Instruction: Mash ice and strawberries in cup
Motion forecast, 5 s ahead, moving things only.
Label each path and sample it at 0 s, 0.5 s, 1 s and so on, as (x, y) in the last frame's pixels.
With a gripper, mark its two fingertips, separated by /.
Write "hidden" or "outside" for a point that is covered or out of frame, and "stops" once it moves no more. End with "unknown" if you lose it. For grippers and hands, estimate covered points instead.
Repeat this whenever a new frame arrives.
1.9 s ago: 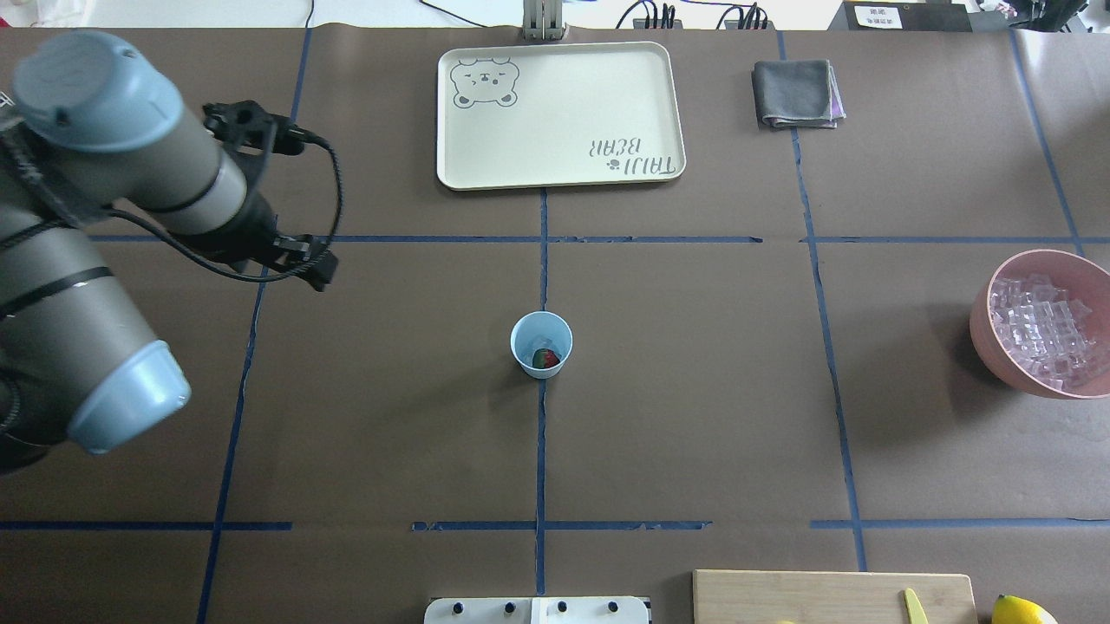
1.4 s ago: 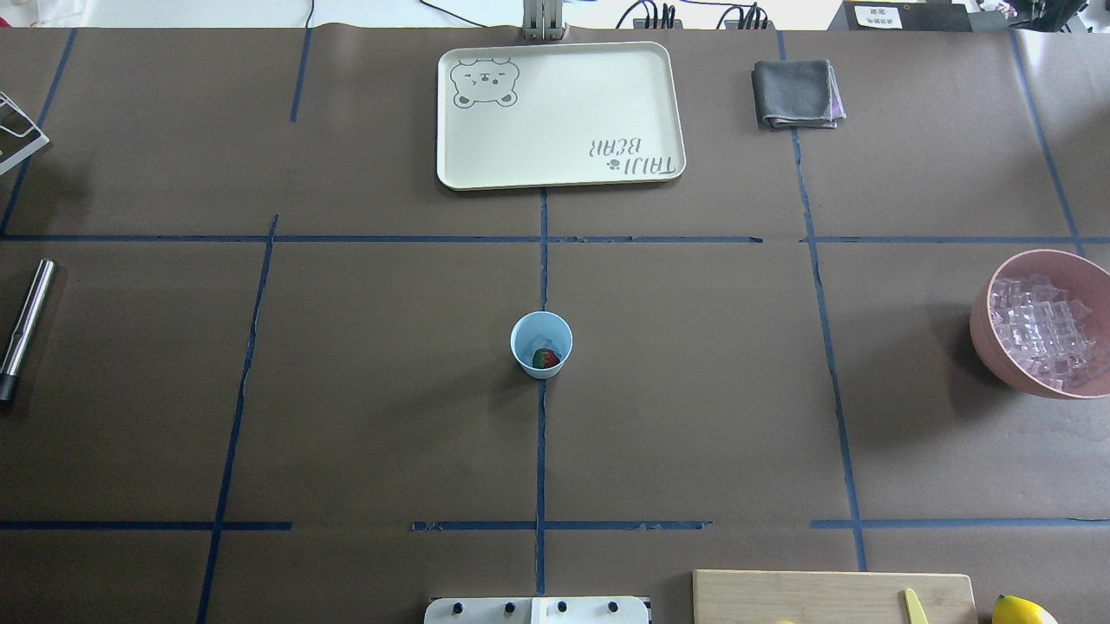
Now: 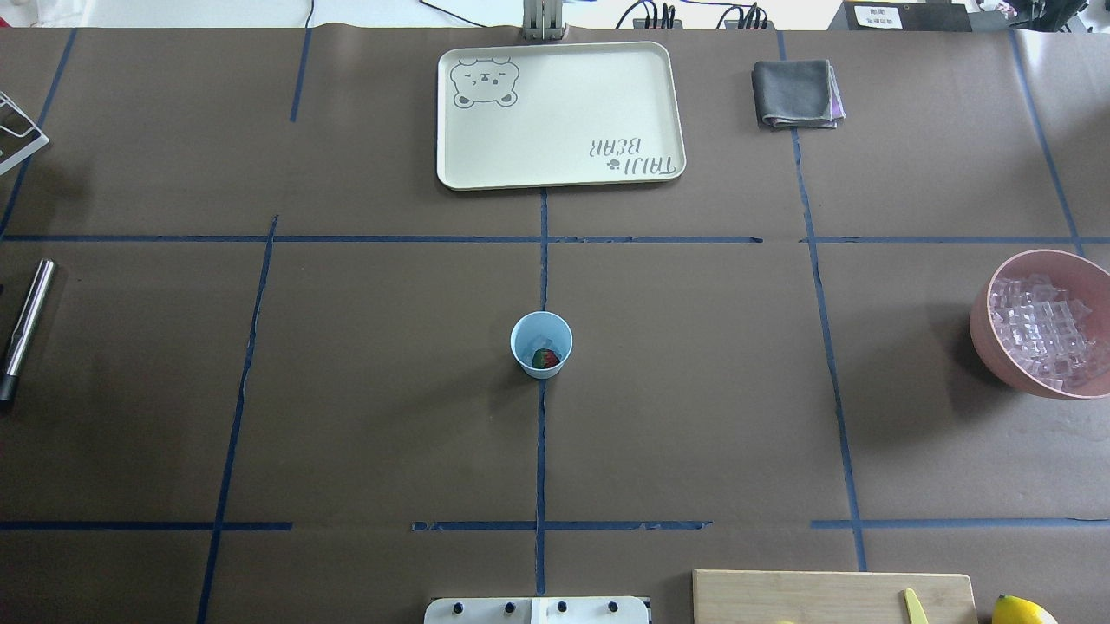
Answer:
steel muddler with black tip: (26, 329) (26, 329) (27, 329) (27, 328) (53, 304) (114, 246) (176, 187) (294, 195) (417, 210) (505, 225) (538, 247)
robot's left gripper: outside/(7, 302) (4, 302)/(61, 310) (20, 306)/(74, 315) (38, 311)/(72, 317) (52, 303)/(68, 306) (83, 233)/(100, 238) (211, 159)/(226, 166) (343, 159)/(356, 169) (443, 144)/(455, 159) (521, 205)/(532, 226) (551, 218)/(564, 241)

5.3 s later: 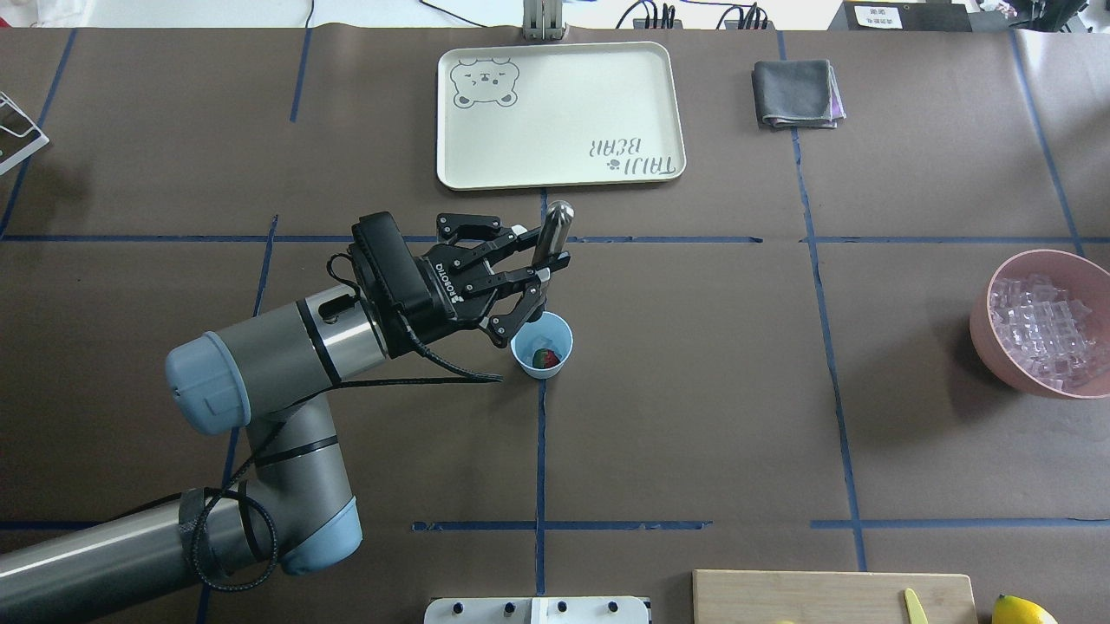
steel muddler with black tip: (546, 265) (542, 285) (547, 296) (553, 286) (559, 276) (551, 249) (532, 222) (423, 215) (248, 209) (83, 205) hidden
robot's left gripper: (553, 234)/(566, 257) (548, 257)/(560, 279) (558, 279)/(570, 300) (565, 294)/(578, 314) (575, 268)/(589, 290) (564, 212)/(580, 233) (527, 185)/(545, 205) (420, 175)/(437, 193) (270, 189)/(288, 204) (95, 178)/(117, 188) (5, 228)/(28, 233)

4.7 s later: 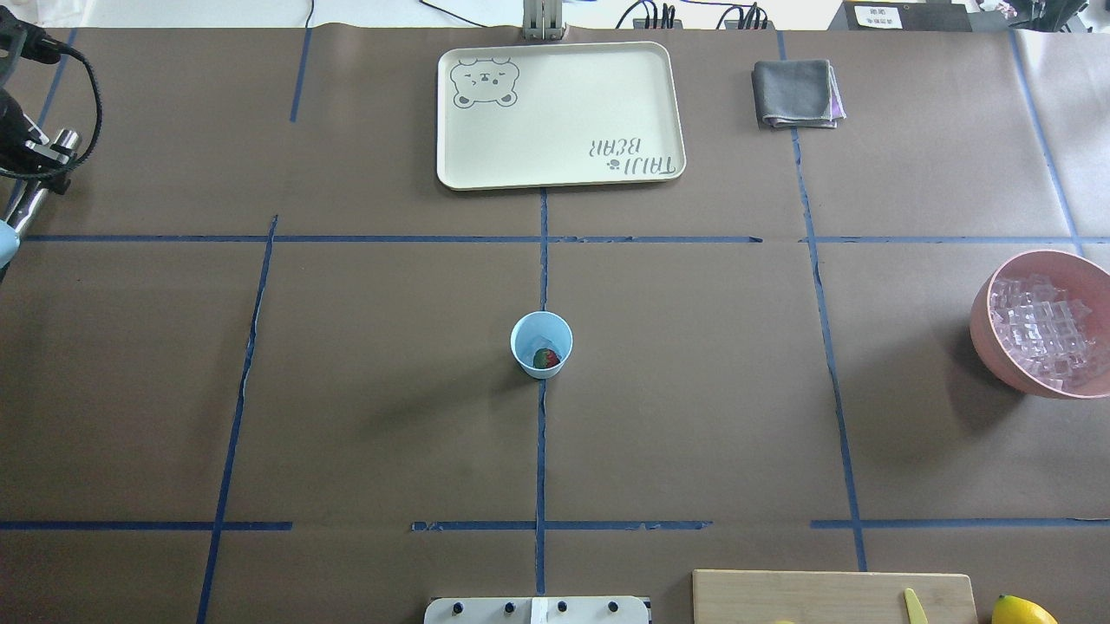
steel muddler with black tip: (26, 205) hidden hidden (0, 300) (3, 318) (2, 335) stops
robot's left gripper: (47, 190)/(70, 197) outside/(18, 250) outside/(14, 270) (15, 288)/(35, 289) (17, 311)/(37, 312) (3, 315)/(41, 318) outside/(61, 317) outside outside outside outside

